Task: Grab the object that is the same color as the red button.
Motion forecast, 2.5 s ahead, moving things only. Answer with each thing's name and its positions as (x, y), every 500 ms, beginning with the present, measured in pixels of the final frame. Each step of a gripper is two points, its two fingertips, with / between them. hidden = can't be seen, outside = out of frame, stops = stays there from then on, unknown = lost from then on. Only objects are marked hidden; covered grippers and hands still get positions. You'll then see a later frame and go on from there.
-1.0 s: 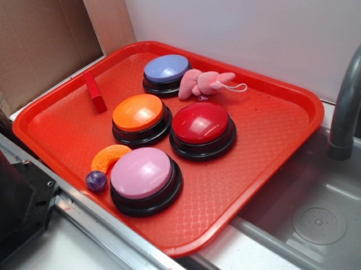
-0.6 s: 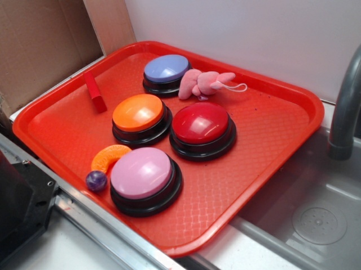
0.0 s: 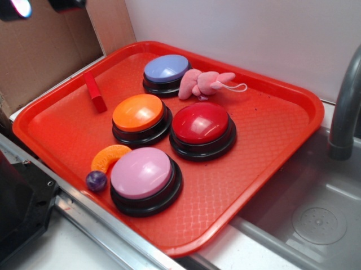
red rectangular block: (95, 92) (95, 92) (95, 92) (95, 92) (87, 85) (79, 78)
robot's right gripper: (29, 17)/(72, 9) (63, 62)/(104, 50) (74, 90)/(111, 78) (75, 105)/(110, 93) (83, 103)/(105, 96) (78, 73)/(97, 69)

